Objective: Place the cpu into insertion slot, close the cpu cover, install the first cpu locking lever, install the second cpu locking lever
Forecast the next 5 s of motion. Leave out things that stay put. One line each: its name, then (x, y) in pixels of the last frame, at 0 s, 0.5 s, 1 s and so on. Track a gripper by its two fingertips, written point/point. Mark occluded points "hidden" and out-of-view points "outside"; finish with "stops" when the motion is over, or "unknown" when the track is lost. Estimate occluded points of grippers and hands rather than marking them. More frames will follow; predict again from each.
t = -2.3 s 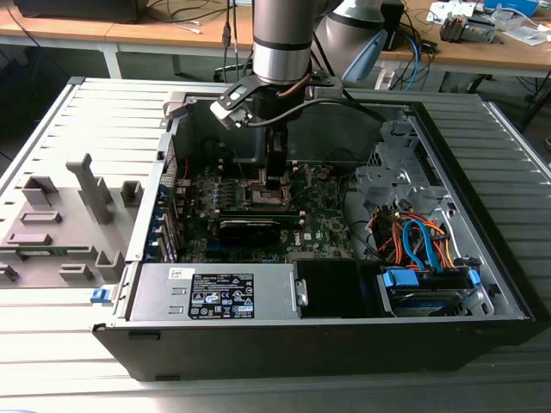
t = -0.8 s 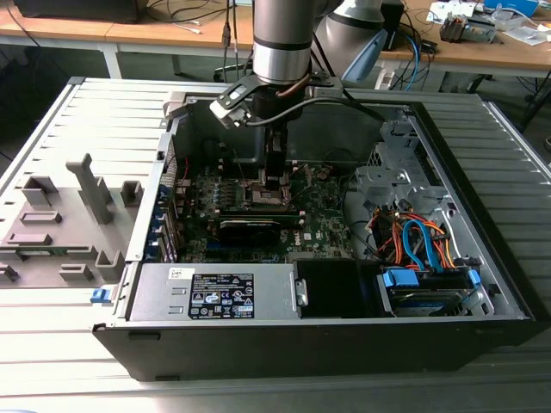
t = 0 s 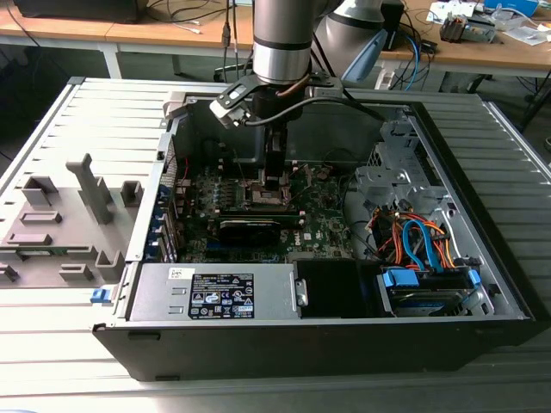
gripper: (272, 190)/(272, 175) (272, 190)/(272, 175) (271, 190)/(272, 175) (271, 190)/(272, 175) (271, 190)/(272, 175) (271, 190)/(272, 175) (271, 190)/(272, 175) (271, 190)/(272, 175) (271, 190)/(272, 175) (270, 186)/(271, 170) (269, 181)/(270, 163)

